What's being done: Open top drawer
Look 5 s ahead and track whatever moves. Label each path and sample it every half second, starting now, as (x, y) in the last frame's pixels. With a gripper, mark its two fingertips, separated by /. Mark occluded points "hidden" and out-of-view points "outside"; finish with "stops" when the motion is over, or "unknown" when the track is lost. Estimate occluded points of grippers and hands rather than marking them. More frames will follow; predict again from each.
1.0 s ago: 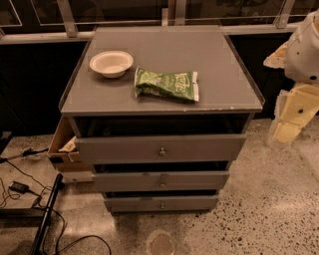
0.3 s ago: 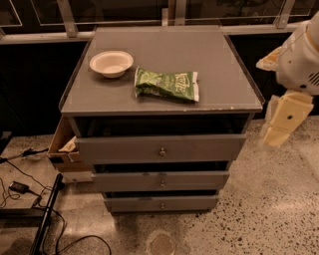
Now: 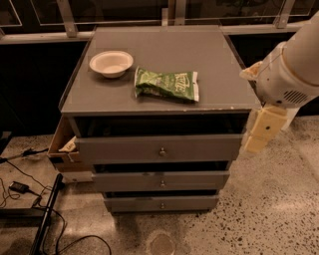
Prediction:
robot gripper: (240, 74)/(249, 153) (225, 95)/(228, 167) (217, 112)/(219, 180) (212, 121)/(215, 186) (210, 123)/(214, 188) (209, 125)/(213, 190) (206, 127)/(211, 190) (204, 130)/(209, 189) (201, 132)/(206, 188) (200, 131)/(206, 185) (199, 129)/(205, 182)

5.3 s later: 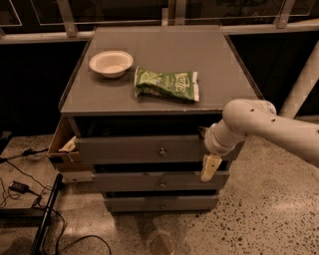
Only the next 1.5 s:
gray top drawer: (161, 143) (161, 145) (161, 150) (161, 155)
robot gripper: (199, 128)/(204, 180) (199, 131)/(208, 183) (200, 138)/(215, 189) (201, 144)/(220, 194)

